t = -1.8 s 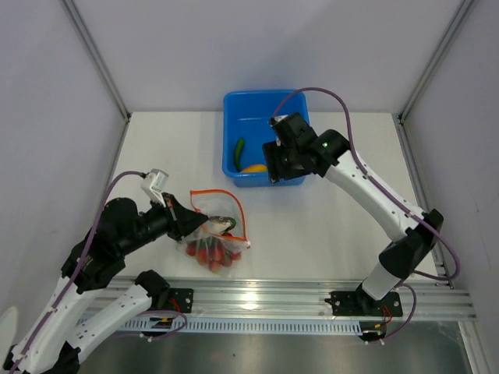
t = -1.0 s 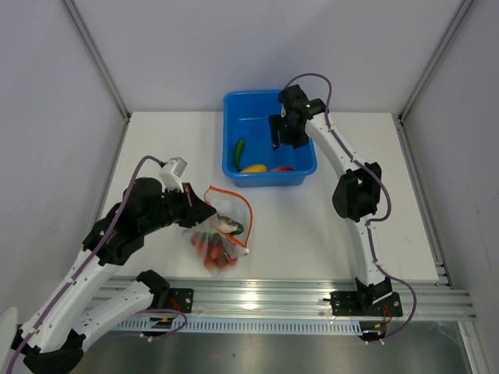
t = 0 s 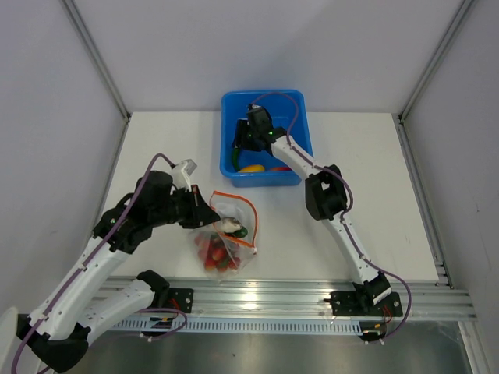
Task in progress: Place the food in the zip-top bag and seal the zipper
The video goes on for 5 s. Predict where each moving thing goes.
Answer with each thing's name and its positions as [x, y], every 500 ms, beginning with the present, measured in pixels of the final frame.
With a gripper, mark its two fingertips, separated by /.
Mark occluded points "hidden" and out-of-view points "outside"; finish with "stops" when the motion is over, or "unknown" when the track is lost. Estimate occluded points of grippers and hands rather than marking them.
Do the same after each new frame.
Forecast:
long green chili pepper: [235, 155] [235, 156] [241, 155] [266, 138] [269, 182] [269, 211] [252, 224] [235, 238] [224, 251] stops
grey toy fish: [228, 226] [228, 229] [228, 230] [233, 225] [236, 225] [237, 224] [238, 230] [239, 232] stops
small dark green vegetable: [239, 232] [239, 236] [239, 237] [241, 235] [242, 235] [242, 235] [242, 241] [243, 244] stops
robot's left gripper: [219, 217]/[219, 217] [216, 220]/[216, 220] [215, 224]/[215, 224] [224, 227]/[224, 227] [227, 226]/[227, 226] [229, 223]/[229, 223] [229, 221]/[229, 221] [229, 222]/[229, 222] [229, 223]/[229, 223] [228, 225]/[228, 225] [229, 228]/[229, 228]
robot's right gripper: [233, 147]/[245, 148] [233, 152]/[243, 152] [238, 152]/[243, 152] [260, 132]/[266, 133] [259, 166]/[264, 166] [258, 212]/[262, 211] [240, 222]/[245, 222] [228, 222]/[241, 221] [246, 185]/[260, 186] [262, 152]/[278, 155] [283, 165]/[298, 165]

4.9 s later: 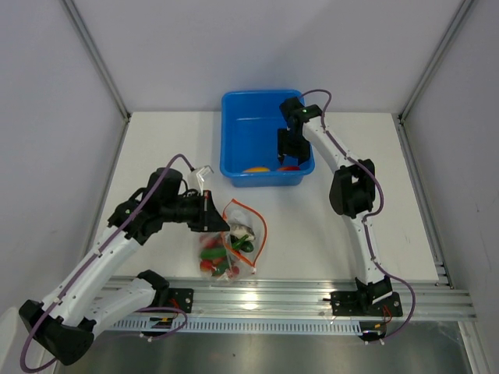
red-orange mango: [288, 170] [287, 169] [279, 161] [263, 144] [260, 142] [260, 146] [260, 147] [260, 146] [262, 139] [262, 154] [261, 211]
yellow mango: [257, 171] [256, 170] [251, 168] [240, 164] [246, 164] stops
grey toy fish: [242, 232] [242, 232] [243, 232] [243, 233] [244, 233] [246, 235] [246, 237] [247, 238] stops
robot's left gripper: [229, 228]/[229, 228] [229, 228]/[229, 228] [229, 229]/[229, 229] [228, 230]/[228, 230] [229, 231]/[229, 231] [229, 234]/[229, 234] [227, 237]/[227, 237] [227, 238]/[227, 238] [227, 237]/[227, 237] [231, 234]/[231, 234] [231, 232]/[231, 232]
robot's right gripper: [282, 164]/[297, 164] [279, 173]/[293, 172] [272, 179]/[287, 177] [273, 174]/[287, 172] [266, 154]/[281, 154] [255, 131]/[273, 140] [248, 137]/[267, 136] [254, 151]/[271, 148] [257, 147]/[268, 146] [260, 144]/[272, 145] [259, 222]/[268, 218]

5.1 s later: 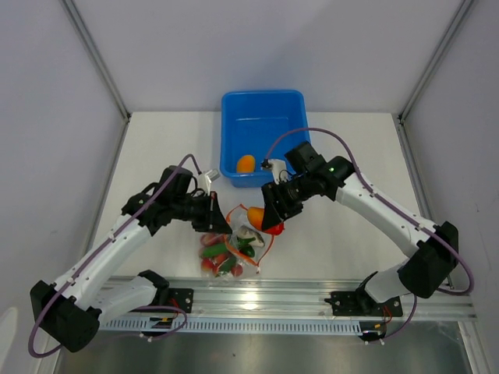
long green chili pepper: [227, 247] [222, 249] [220, 250] [219, 251] [219, 252] [219, 252] [218, 252] [218, 252] [219, 251] [222, 251] [236, 251]
red-orange mango: [266, 221] [252, 229] [245, 238] [245, 239] [245, 239] [245, 240] [245, 241] [245, 242] [248, 240] [251, 238] [258, 236]
yellow mango: [246, 164] [246, 164] [246, 164] [246, 164] [246, 164] [248, 164] [251, 164] [258, 156] [268, 183] [263, 217] [258, 232]
bunch of red berries with leaves: [221, 257] [218, 258] [216, 259] [215, 260] [215, 260] [215, 261] [214, 261] [214, 261] [214, 260] [216, 259] [233, 258]
robot's left gripper: [231, 231]/[231, 231] [230, 230]/[230, 230] [229, 230]/[229, 230] [228, 231]/[228, 231] [228, 232]/[228, 232] [227, 233]/[227, 233] [226, 235]/[226, 235] [227, 234]/[227, 234] [230, 231]/[230, 231] [235, 227]/[235, 227] [243, 215]/[243, 215]
robot's right gripper: [263, 228]/[272, 223] [255, 237]/[263, 232] [238, 226]/[254, 218] [244, 146]/[264, 146] [245, 158]/[265, 158] [240, 167]/[258, 166] [243, 163]/[256, 163] [249, 150]/[263, 150] [257, 168]/[272, 166] [246, 219]/[257, 213] [242, 217]/[254, 213]

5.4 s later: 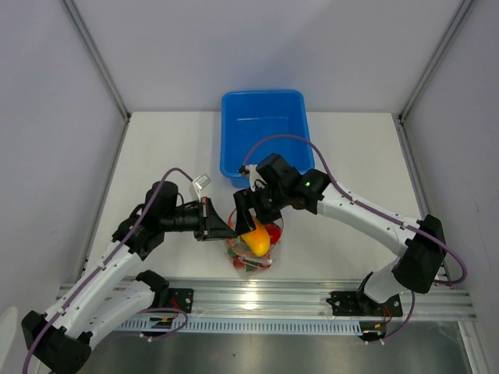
clear zip-top bag with orange zipper: [253, 242] [251, 243] [250, 242] [249, 242] [248, 242] [248, 242] [246, 242] [251, 243] [252, 246] [245, 249] [243, 244]
long green chili pepper: [249, 251] [245, 252] [244, 252] [244, 252] [243, 253] [243, 253] [242, 254] [250, 259] [253, 267] [245, 272] [246, 264]
red-orange mango: [264, 234] [261, 236] [260, 237] [257, 239] [255, 240] [255, 240] [255, 239] [254, 243] [251, 251] [243, 259] [241, 254]
yellow mango: [254, 237] [257, 239] [257, 238] [256, 235] [253, 232] [251, 232] [250, 232] [248, 224] [245, 224] [239, 234] [229, 233]
bunch of red berries with leaves: [249, 257] [246, 259] [246, 259] [245, 259] [245, 259] [244, 259] [243, 260] [256, 267] [262, 276] [252, 279] [252, 270]
robot's left gripper: [237, 235]/[237, 235] [236, 235]/[236, 235] [237, 234]/[237, 234] [236, 235]/[236, 235] [236, 235]/[236, 235] [236, 234]/[236, 234] [236, 234]/[236, 234] [236, 234]/[236, 234] [230, 231]/[230, 231] [222, 231]/[222, 231] [219, 239]/[219, 239]
robot's right gripper: [237, 232]/[254, 225] [238, 223]/[262, 214] [278, 248]/[296, 239] [269, 263]/[277, 257] [262, 257]/[270, 252] [263, 262]/[271, 256] [262, 266]/[269, 260] [265, 249]/[265, 249] [261, 238]/[261, 238] [269, 242]/[269, 242] [268, 243]/[268, 243]

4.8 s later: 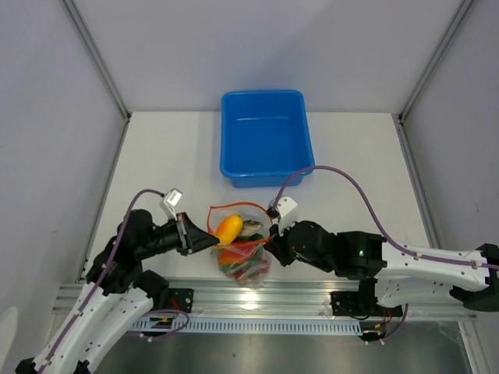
clear zip-top bag with orange zipper: [242, 244] [247, 245] [252, 246] [261, 249] [260, 255] [258, 261] [258, 264] [258, 266] [261, 272] [263, 273] [259, 275]
long green chili pepper: [242, 263] [255, 267] [267, 270] [281, 275] [280, 283] [282, 286] [287, 285] [286, 288] [281, 296] stops
red-orange mango: [238, 253] [249, 256] [261, 260] [273, 264] [270, 271] [270, 275] [274, 275] [273, 280] stops
yellow mango: [228, 231] [231, 239] [233, 248] [240, 255] [238, 260] [238, 266] [240, 271] [239, 273] [239, 271] [241, 273] [237, 276]
bunch of red berries with leaves: [248, 270] [261, 270] [274, 271] [286, 275] [284, 284] [285, 288] [288, 284] [287, 285] [285, 295] [287, 292] [282, 290]
grey toy fish: [249, 228] [251, 231] [254, 233] [261, 238] [260, 243] [260, 246] [262, 247] [259, 249] [264, 253] [264, 256] hidden
small dark green vegetable: [249, 239] [254, 242] [259, 246] [263, 250] [260, 254] [262, 256] [265, 254] [264, 256] [265, 263] [267, 263] [262, 270]
robot's left gripper: [218, 238]/[218, 238] [215, 228]/[215, 228] [202, 225]/[208, 227] [222, 198]/[229, 224] [267, 203]/[262, 234] [282, 230]/[263, 255] [285, 237]/[276, 264] [280, 232]/[276, 264] [285, 241]/[277, 272] [278, 248]/[274, 271] [274, 259]/[274, 259]
robot's right gripper: [267, 243]/[267, 243] [269, 236]/[269, 236] [267, 242]/[267, 242] [275, 241]/[275, 241] [269, 258]/[269, 258] [274, 252]/[274, 252] [276, 250]/[276, 250] [274, 263]/[274, 263] [277, 266]/[277, 266] [282, 264]/[282, 264] [282, 264]/[285, 260]

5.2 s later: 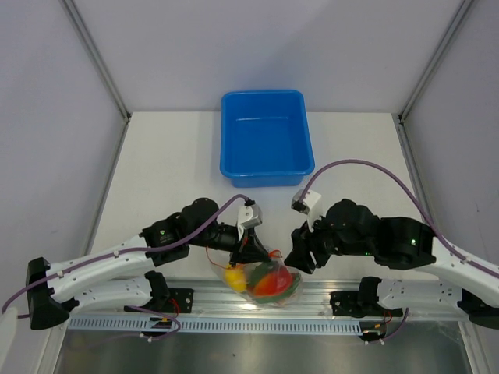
clear zip-top bag with orange zipper: [257, 276] [254, 274] [253, 273] [253, 275] [251, 276] [246, 276] stops
long green chili pepper: [281, 294] [278, 293] [279, 291] [281, 292] [278, 294] [272, 293] [272, 292] [271, 293] stops
yellow mango: [235, 277] [234, 277] [235, 277] [234, 279] [230, 280] [227, 280] stops
bunch of red berries with leaves: [279, 288] [276, 287] [276, 286] [277, 286] [274, 288] [270, 288] [269, 287] [268, 289] stops
small dark green vegetable: [260, 273] [257, 274] [257, 275] [256, 277] [252, 278] [248, 278] stops
robot's left gripper: [271, 259]/[271, 259] [273, 255]/[273, 255] [271, 257]/[271, 257] [266, 262]/[266, 262] [261, 261]/[261, 261] [260, 260]/[260, 260] [260, 260]/[260, 260] [260, 259]/[261, 261] [265, 248]/[270, 262] [264, 254]/[268, 271] [268, 262]/[270, 268]
robot's right gripper: [285, 261]/[294, 249] [281, 271]/[289, 258] [279, 253]/[282, 250] [280, 256]/[280, 256] [280, 263]/[287, 246] [280, 266]/[288, 252] [269, 264]/[276, 252] [276, 258]/[276, 258] [271, 267]/[271, 267] stops

